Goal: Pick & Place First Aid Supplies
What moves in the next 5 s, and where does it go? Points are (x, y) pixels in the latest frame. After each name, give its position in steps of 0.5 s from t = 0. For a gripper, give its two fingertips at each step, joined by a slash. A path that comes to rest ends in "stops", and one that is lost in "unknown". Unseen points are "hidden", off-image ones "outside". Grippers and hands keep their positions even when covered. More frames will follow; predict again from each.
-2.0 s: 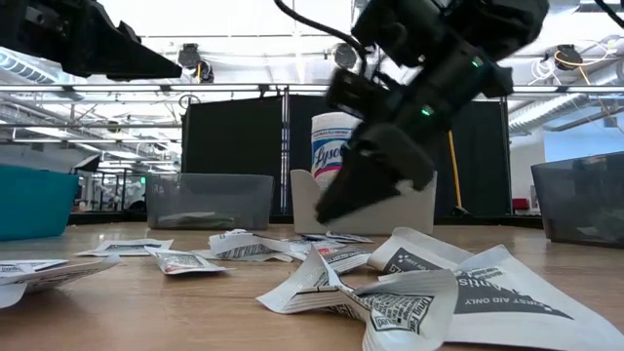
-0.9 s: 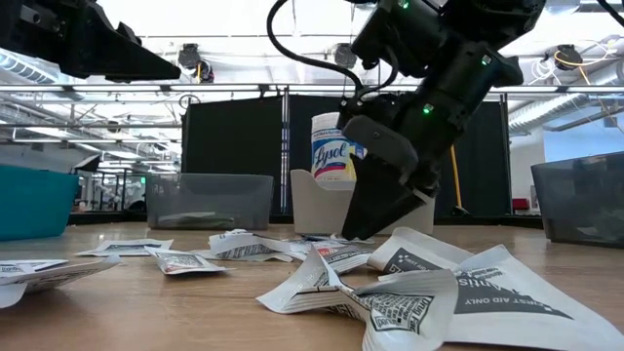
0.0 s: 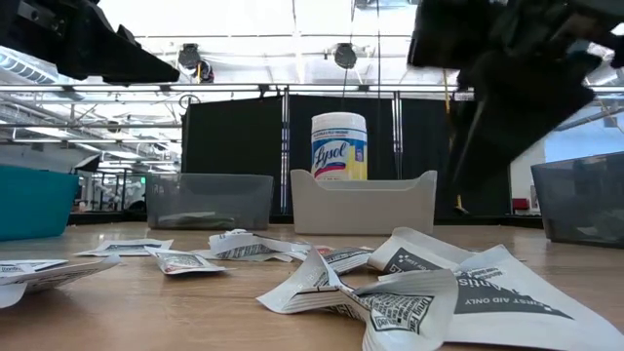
small white sachet: hidden hidden hidden hidden (454, 241) (469, 221) (474, 220) (504, 134) (550, 104) (597, 131) hidden
large white printed packet: (485, 256) (485, 256) (485, 256) (485, 256) hidden (521, 234) (565, 277) stops
robot's right gripper: (452, 214)/(442, 221) (479, 248)/(448, 241) (488, 257)/(438, 249) (486, 289)/(438, 274) (482, 284)/(446, 274) (482, 253)/(449, 250) (486, 255)/(456, 252) (509, 152)/(482, 166) (559, 117)/(540, 131) (608, 135)/(594, 144) outside

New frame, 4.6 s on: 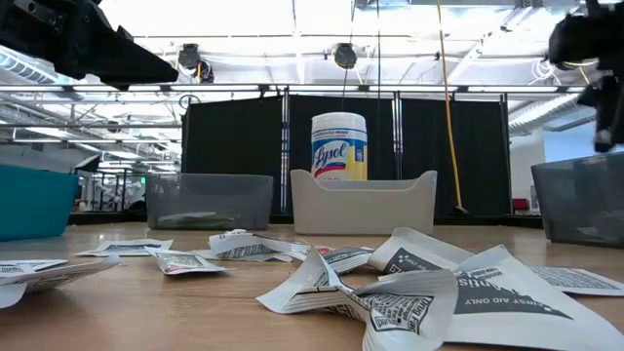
robot's left gripper: (177, 72)/(171, 67) (177, 72)/(171, 67) (177, 72)/(171, 67) (179, 66)/(173, 59) (180, 62)/(174, 56) (180, 62)/(173, 56) (180, 62)/(173, 56) (163, 54)/(149, 44) (190, 76)/(173, 71) (140, 173)/(114, 170) (130, 230)/(119, 234)
robot's right gripper: (620, 152)/(607, 159) outside outside outside/(606, 159) outside/(512, 3) (519, 18)/(442, 87) (516, 137)/(430, 180) (548, 223)/(458, 244) (559, 244)/(463, 252) (604, 254)/(480, 255) (622, 255)/(487, 256)

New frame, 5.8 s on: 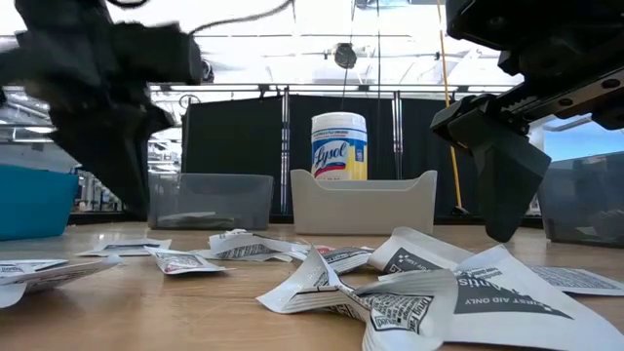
large white printed packet: (568, 280) (568, 280) (568, 280) (568, 280) (568, 280) (568, 280) (568, 280) (567, 279) (559, 276) (547, 263) (571, 250)
flat white packet with dark label: (128, 248) (171, 246) (228, 243) (276, 240) stops
robot's left gripper: (146, 210)/(144, 211) (110, 263)/(109, 264) (208, 253)/(208, 253) (270, 233)/(270, 233) (289, 203)/(287, 205) (208, 89)/(183, 74) (129, 42)/(93, 18) (121, 40)/(82, 13) (115, 39)/(74, 11) stops
robot's right gripper: outside/(491, 257) outside/(486, 253) (622, 251)/(485, 253) outside/(485, 253) (601, 251)/(475, 251) (554, 226)/(441, 239) (557, 279)/(458, 272) (577, 347)/(460, 302) outside/(482, 320) outside/(505, 332) (587, 296)/(521, 280)

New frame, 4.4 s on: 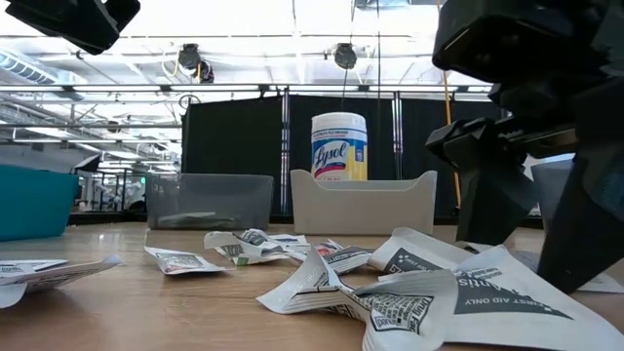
large white printed packet: (542, 266) (566, 252) (571, 236) (555, 227) (497, 144) (429, 42) (401, 1) (405, 4) (460, 21) (510, 34) hidden
robot's right gripper: outside/(504, 333) (578, 313)/(512, 293) (571, 271)/(521, 259) (560, 270)/(517, 258) (440, 166)/(425, 159) (367, 3)/(365, 10) outside/(362, 1) outside/(362, 1) (425, 33)/(420, 38) (536, 77)/(529, 82) (619, 146)/(618, 144)

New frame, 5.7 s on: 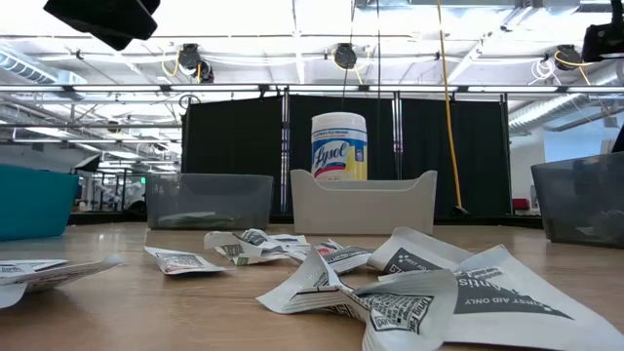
crumpled white and gray packet: (242, 244) (242, 244) (242, 244) (242, 244) (242, 244) (243, 244) (245, 243) (248, 242) (251, 240) (270, 225) (325, 171)
robot's left gripper: (153, 29)/(122, 3) (153, 28)/(122, 2) (217, 41)/(199, 23) (263, 152)/(243, 153) (269, 177)/(240, 179) (275, 218)/(246, 228) (262, 233)/(229, 244) (255, 238)/(230, 247) (251, 240)/(237, 244) (265, 227)/(253, 231) (319, 165)/(316, 168)
robot's right gripper: (620, 168)/(622, 165) (621, 171)/outside (592, 149)/(582, 149) outside/(547, 5) outside/(518, 23) (587, 2)/(517, 33) (587, 5)/(518, 34) (586, 8)/(518, 37) (586, 11)/(518, 39) (586, 15)/(518, 41) (586, 16)/(519, 44)

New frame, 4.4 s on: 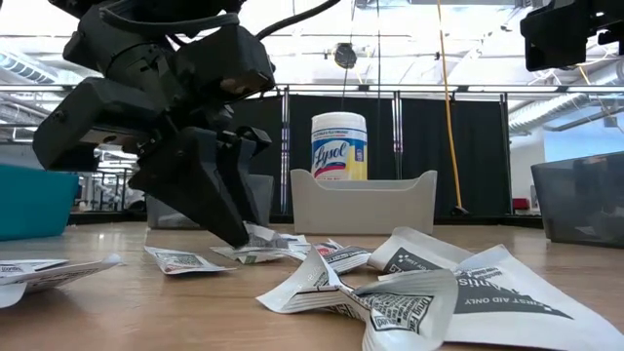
crumpled white and gray packet: (257, 238) (321, 175) (343, 156) (348, 152) (345, 154) hidden hidden hidden hidden hidden hidden
robot's left gripper: (258, 235)/(245, 240) (310, 177)/(304, 180) (341, 151)/(341, 154) (338, 155)/(341, 157) (337, 155)/(340, 158) (335, 155)/(340, 160) (318, 112)/(319, 109) (234, 112)/(227, 105) (122, 168)/(98, 158) (58, 153)/outside (23, 234)/outside
robot's right gripper: (586, 14)/(518, 41) (586, 16)/(518, 44) (586, 16)/(519, 44) (586, 26)/(520, 51) (586, 27)/(520, 51) (585, 27)/(520, 51) (584, 36)/(521, 57) (583, 36)/(521, 57) (583, 35)/(521, 56) (583, 28)/(520, 52) (582, 28)/(520, 54)

